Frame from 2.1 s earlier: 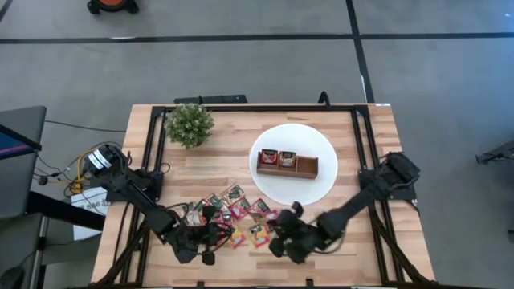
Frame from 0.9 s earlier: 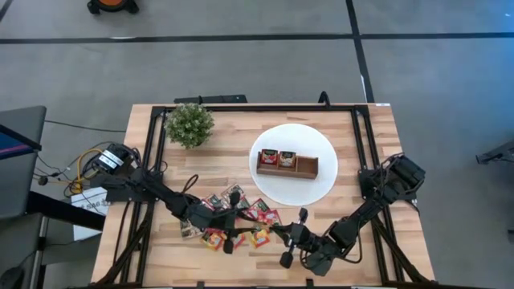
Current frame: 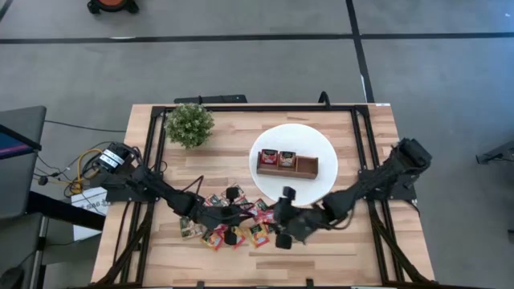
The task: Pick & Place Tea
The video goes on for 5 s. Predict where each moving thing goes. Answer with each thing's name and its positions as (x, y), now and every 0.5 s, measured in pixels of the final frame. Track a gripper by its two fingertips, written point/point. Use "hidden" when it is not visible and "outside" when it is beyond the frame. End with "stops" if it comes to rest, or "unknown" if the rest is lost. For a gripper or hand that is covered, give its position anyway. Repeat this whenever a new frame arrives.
yellow tea packet: (249, 226) (245, 225) (274, 211) (287, 195) (295, 180) (303, 164) stops
robot's left gripper: (254, 216)/(254, 216) (255, 214)/(255, 214) (248, 211)/(248, 216) (249, 210)/(249, 216) (247, 199)/(247, 203) (244, 203)/(245, 207) (243, 200)/(244, 204) (231, 202)/(233, 206) (237, 202)/(241, 209) (261, 205)/(264, 213) (262, 212)/(264, 216)
robot's right gripper: (263, 220)/(264, 208) (257, 216)/(257, 212) (277, 199)/(277, 199) (309, 159)/(309, 159) (305, 163)/(305, 163) (302, 161)/(302, 155) (296, 164)/(298, 154) (284, 230)/(283, 224) stops

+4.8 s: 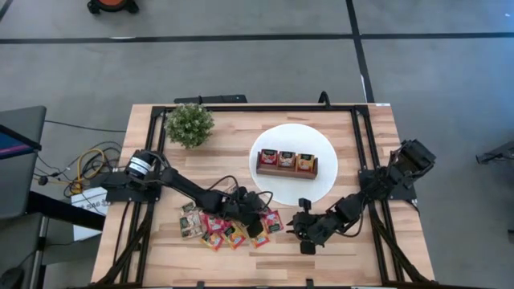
red tea packet: (259, 210) (263, 214) (263, 214) (261, 214) (260, 214) (262, 214) (275, 176) (275, 165) (272, 163) stops
robot's left gripper: (261, 209)/(264, 216) (264, 215)/(264, 215) (264, 215)/(264, 215) (255, 220)/(255, 220) (253, 219)/(253, 219) (254, 218)/(254, 218) (247, 219)/(247, 219) (245, 220)/(245, 220) (244, 220)/(244, 220) (243, 219)/(243, 219) (234, 204)/(235, 205)
robot's right gripper: (287, 231)/(287, 226) (287, 230)/(287, 225) (286, 229)/(286, 224) (269, 211)/(272, 203) (262, 220)/(264, 212) (270, 215)/(270, 214) (284, 182)/(284, 181) (275, 161)/(275, 161) (274, 161)/(275, 159) (271, 171)/(273, 164) (273, 245)/(273, 239)

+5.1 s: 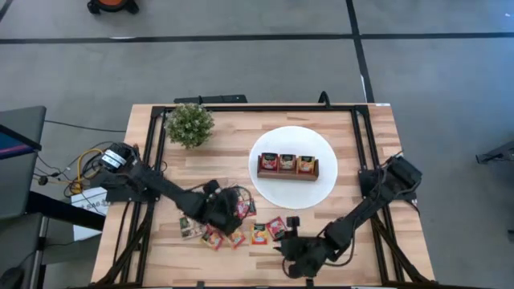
robot's left gripper: (233, 199)/(236, 202) (242, 200)/(245, 209) (244, 205)/(244, 205) (242, 221)/(242, 221) (242, 220)/(242, 220) (246, 221)/(246, 221) (245, 222)/(245, 222) (247, 221)/(247, 221) (247, 218)/(247, 218) (242, 217)/(242, 217) (246, 215)/(246, 215)
robot's right gripper: (273, 246)/(273, 240) (271, 243)/(271, 237) (272, 239)/(272, 234) (263, 226)/(266, 219) (257, 221)/(260, 212) (256, 219)/(259, 213) (259, 216)/(262, 210) (258, 213)/(261, 207) stops

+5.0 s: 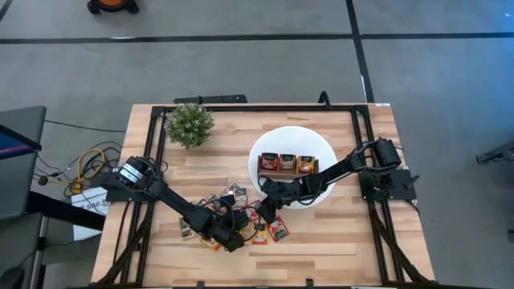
red tea packet: (251, 210) (260, 198) (275, 165) (281, 164) hidden hidden hidden hidden (269, 161) stops
robot's left gripper: (246, 215)/(246, 215) (245, 211)/(245, 211) (239, 205)/(239, 205) (239, 205)/(239, 205) (240, 205)/(240, 205) (241, 205)/(241, 205) (240, 205)/(240, 205) (239, 206)/(239, 206) (244, 210)/(244, 210) (250, 216)/(252, 225) (249, 219)/(253, 227)
robot's right gripper: (256, 211)/(259, 206) (268, 196)/(268, 196) (298, 165)/(298, 165) (305, 163)/(305, 163) (282, 164)/(282, 164) (274, 162)/(274, 162) (273, 164)/(273, 161) (272, 150)/(274, 142) (282, 212)/(282, 209) (287, 232)/(288, 231) (294, 223)/(294, 223)

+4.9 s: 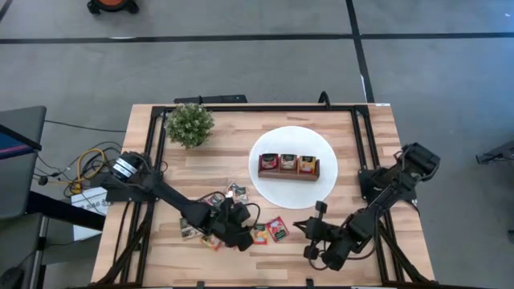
yellow tea packet: (259, 234) (259, 234) (260, 234) (259, 233) (259, 233) (261, 234) (263, 234) (268, 234) (278, 228) (299, 190) (307, 166)
robot's left gripper: (250, 217)/(255, 226) (253, 222)/(256, 228) (254, 226)/(254, 226) (251, 225)/(251, 225) (248, 224)/(251, 231) (253, 229)/(253, 230) (257, 228)/(257, 228) (258, 233)/(258, 233) (259, 231)/(259, 232) (249, 218)/(252, 226) (250, 216)/(253, 225)
robot's right gripper: (294, 223)/(294, 223) (293, 223)/(293, 223) (293, 224)/(293, 223) (293, 224)/(293, 223) (293, 224)/(293, 224) (293, 224)/(293, 224) (291, 223)/(291, 223) (265, 240)/(266, 229) (265, 230)/(265, 230) (307, 182)/(307, 182) (309, 161)/(309, 161)

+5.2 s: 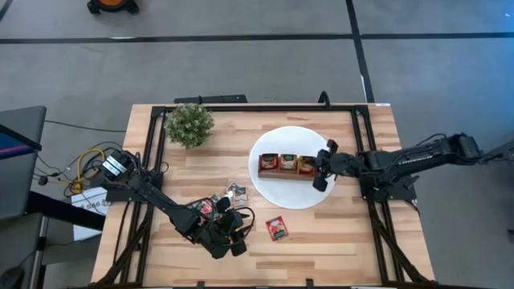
red tea packet: (277, 229) (277, 229) (277, 229) (277, 229) (276, 226) (273, 220) (271, 216) (271, 216) (273, 217) (274, 220) (276, 220)
robot's left gripper: (250, 216)/(253, 225) (250, 216)/(253, 225) (249, 222)/(251, 230) (258, 225)/(259, 231) (266, 216)/(266, 216) (268, 233)/(268, 233) (265, 223)/(265, 223) (263, 227)/(263, 227) (264, 225)/(264, 225) (265, 223)/(265, 223) (266, 231)/(266, 231)
robot's right gripper: (306, 162)/(306, 162) (305, 162)/(308, 156) (294, 199)/(295, 190) (293, 253)/(292, 248) (285, 236)/(285, 236) (292, 219)/(292, 219) (288, 215)/(288, 215) (289, 204)/(291, 200) (275, 215)/(280, 208) (275, 225)/(277, 220) (286, 225)/(289, 219)

